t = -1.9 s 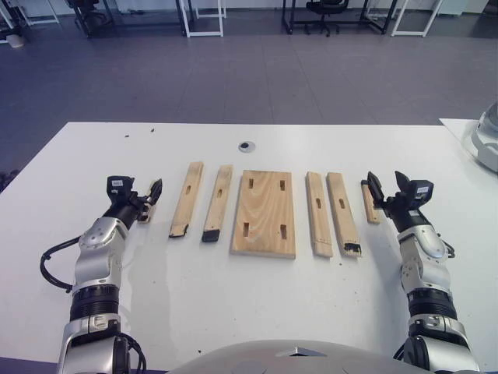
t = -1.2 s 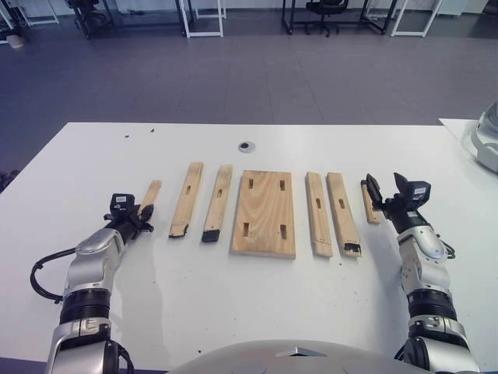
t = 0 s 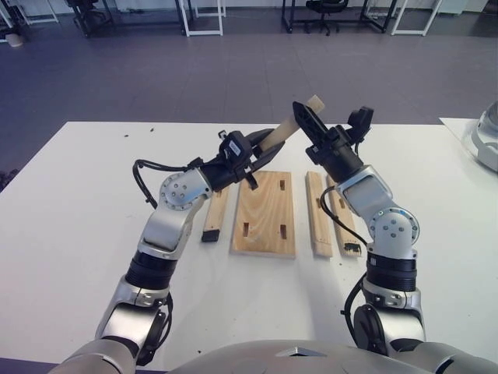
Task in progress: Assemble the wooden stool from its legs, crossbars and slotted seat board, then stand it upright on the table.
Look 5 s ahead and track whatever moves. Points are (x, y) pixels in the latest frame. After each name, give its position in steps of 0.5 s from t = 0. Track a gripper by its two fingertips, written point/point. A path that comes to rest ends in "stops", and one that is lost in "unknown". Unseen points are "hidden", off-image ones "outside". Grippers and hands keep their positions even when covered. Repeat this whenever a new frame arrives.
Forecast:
short wooden crossbar: (289, 125) (309, 149) (329, 172) (340, 186) (338, 187) (337, 187) (334, 187) (313, 153) (282, 158) (251, 175) (237, 188)
plain wooden leg: (319, 214) (320, 214) (321, 214) (323, 213) (327, 213) (329, 213) (329, 213) (295, 167) (256, 166) (221, 184) (202, 193)
wooden leg with black tape patch: (343, 214) (343, 214) (343, 214) (344, 214) (347, 212) (349, 212) (350, 211) stops
left gripper: (275, 129)/(286, 141) (261, 131)/(276, 147) (247, 133)/(266, 152) (238, 136)/(260, 157) (237, 138)/(260, 158) (235, 138)/(258, 158) (233, 139)/(257, 158) (242, 132)/(254, 134) (233, 132)/(241, 129) (200, 154)/(208, 149) (185, 164)/(194, 160)
right gripper: (293, 101)/(305, 107) (313, 127)/(324, 132) (333, 153)/(344, 158) (339, 172)/(353, 175) (324, 182)/(347, 181) (314, 204)/(341, 198) (320, 214)/(340, 206) (294, 180)/(312, 167) (283, 188)/(301, 170) (298, 209)/(315, 190) (296, 229)/(310, 207)

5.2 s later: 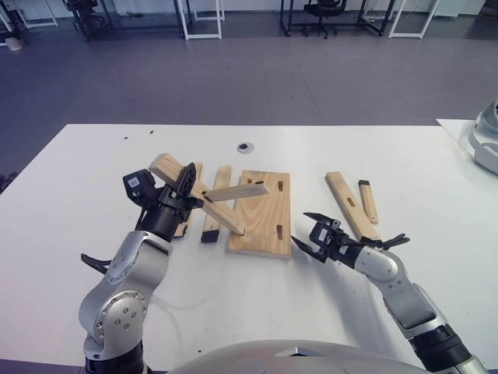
short wooden crossbar: (237, 192) (252, 198) (259, 195) (258, 195) (266, 194) (285, 189) (275, 191) stops
slotted wooden seat board: (261, 213) (261, 210) (261, 210) (261, 209) (268, 207) (269, 203) (264, 206) stops
plain wooden leg: (200, 195) (212, 188) (220, 182) (221, 183) (227, 181) (247, 191) (236, 193) stops
left gripper: (184, 165)/(194, 162) (206, 161)/(218, 157) (214, 154)/(230, 150) (214, 157)/(229, 155) (223, 157)/(239, 153) (271, 151)/(281, 148) (214, 109)/(252, 111) (193, 170)/(227, 175) (194, 206)/(226, 208) (200, 211)/(229, 215) (202, 212)/(230, 218)
right gripper: (291, 236)/(303, 213) (287, 235)/(300, 212) (286, 224)/(300, 203) (285, 225)/(298, 203) (287, 224)/(301, 203) (292, 193)/(305, 174) (314, 202)/(332, 185) (322, 202)/(342, 187) stops

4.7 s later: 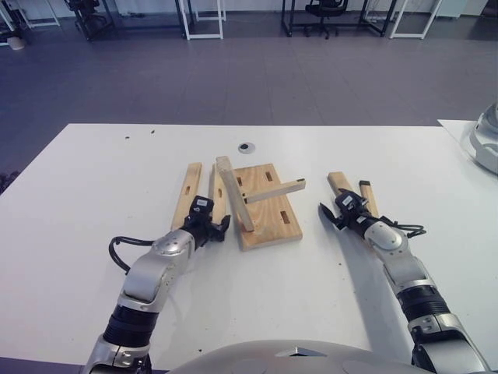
short wooden crossbar: (275, 191) (275, 191) (278, 193) (280, 196) (280, 196) (280, 196) (280, 196) (280, 196) (284, 195) (293, 193) (294, 194)
wooden leg with black tip: (218, 202) (211, 203) (222, 140) (242, 86) (290, 75) (315, 125) (348, 190) (349, 195) (343, 192) (332, 183) (331, 181)
slotted wooden seat board: (264, 206) (264, 206) (267, 207) (270, 208) (270, 208) (270, 208) (270, 208) (270, 208) (272, 208) (276, 207) (276, 207)
plain wooden leg: (236, 193) (236, 193) (237, 193) (239, 193) (239, 193) (239, 193) (239, 194) (240, 194) (244, 194) (255, 195) (257, 196)
left gripper: (202, 210)/(230, 215) (203, 213)/(230, 220) (204, 156)/(228, 165) (214, 108)/(234, 120) (252, 98)/(268, 116) (236, 113)/(253, 137) (204, 136)/(227, 162) (200, 143)/(228, 166) (204, 144)/(232, 167) (216, 145)/(244, 169) (214, 165)/(248, 177)
right gripper: (320, 203)/(338, 188) (320, 201)/(338, 187) (326, 132)/(343, 128) (329, 65)/(345, 69) (320, 22)/(336, 28) (339, 81)/(354, 86) (371, 157)/(384, 163) (369, 163)/(381, 169) (356, 161)/(370, 164) (333, 151)/(351, 152) (313, 170)/(338, 165)

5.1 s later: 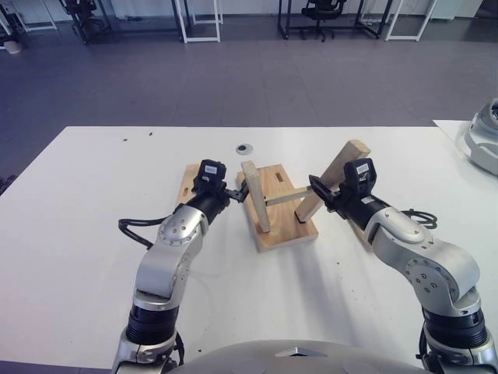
short wooden crossbar: (294, 194) (292, 198) (287, 199) (282, 195) (280, 195) (256, 204) (241, 207) (245, 201) (244, 180) (246, 173) (266, 165)
wooden leg with black tip: (331, 181) (331, 185) (327, 190) (322, 187) (319, 187) (294, 204) (277, 213) (277, 213) (235, 195) (225, 188) (238, 164)
slotted wooden seat board: (276, 207) (275, 208) (275, 207) (276, 206) (273, 206) (262, 215) (256, 220) (263, 216) (275, 224) (278, 227) (271, 228)
plain wooden leg: (257, 196) (253, 198) (247, 195) (243, 190) (241, 189) (219, 190) (205, 188) (215, 179) (249, 156) (261, 150) (293, 156)
left gripper: (213, 170)/(249, 178) (199, 199)/(233, 208) (208, 193)/(239, 207) (195, 172)/(229, 175) (188, 172)/(226, 177) (195, 215)/(218, 238) (209, 244)/(220, 278) (222, 236)/(232, 270) (211, 204)/(225, 229) (212, 212)/(218, 242) (224, 197)/(234, 223)
right gripper: (309, 175)/(335, 168) (327, 217)/(342, 203) (322, 222)/(337, 208) (332, 174)/(356, 158) (331, 166)/(355, 150) (300, 203)/(317, 182) (287, 209)/(297, 188) (310, 189)/(317, 174) (326, 247)/(326, 225) (322, 212)/(328, 193) (307, 220)/(312, 202)

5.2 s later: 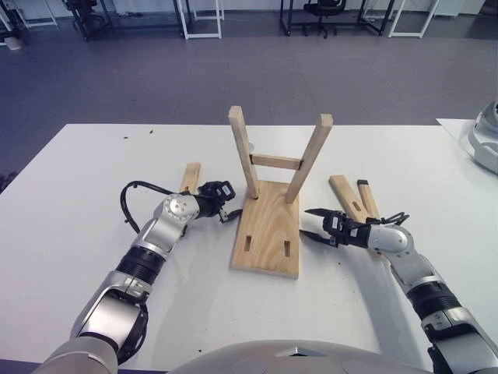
slotted wooden seat board: (268, 228) (277, 231) stops
short crossbar with black tip: (370, 202) (370, 201) (370, 201) (354, 184) (315, 143) (276, 102) (233, 95) (182, 141) (163, 164) (164, 172) (171, 172)
left gripper: (229, 188)/(243, 210) (233, 206)/(248, 233) (234, 213)/(248, 240) (231, 185)/(247, 209) (222, 121)/(243, 137) (214, 56)/(240, 64) (193, 43)/(219, 47) (155, 107)/(172, 112) (142, 139)/(155, 145) (145, 151)/(157, 156) (159, 152)/(169, 156)
right gripper: (300, 230)/(304, 211) (347, 199)/(362, 190) (364, 199)/(381, 196) (347, 182)/(364, 177) (309, 148)/(325, 136) (271, 113)/(287, 95) (283, 90)/(303, 72) (372, 85)/(402, 74) (398, 108)/(429, 101) (383, 148)/(409, 143) (378, 157)/(403, 151)

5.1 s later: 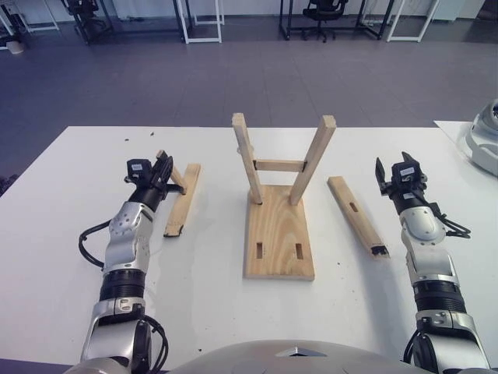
wooden leg with torn black tape: (183, 200) (176, 199) (177, 198) (178, 194) (199, 187) (250, 176) (302, 166) (341, 185) (354, 222) (360, 216) (370, 203)
slotted wooden seat board: (278, 232) (278, 232) (279, 231) (279, 231) (279, 231) (279, 231) (279, 231) (279, 231) (279, 231) (280, 230) (290, 226)
short crossbar with black tip: (173, 171) (170, 175) (167, 173) (166, 173) (183, 172) (227, 166) (271, 161) (309, 179) (327, 211) (328, 209) (331, 202)
left gripper: (162, 151)/(172, 156) (163, 157)/(171, 162) (167, 197)/(188, 202) (162, 203)/(183, 207) (172, 199)/(192, 206) (205, 181)/(223, 197) (238, 163)/(254, 187) (248, 161)/(266, 190) (232, 172)/(254, 202) (230, 169)/(252, 198) (228, 168)/(251, 196)
right gripper: (377, 157)/(402, 151) (378, 153)/(403, 146) (373, 152)/(398, 146) (373, 153)/(398, 147) (371, 148)/(395, 143) (365, 133)/(385, 132) (359, 119)/(376, 121) (363, 139)/(378, 144) (377, 180)/(391, 185) (379, 174)/(394, 179) (383, 161)/(398, 164)

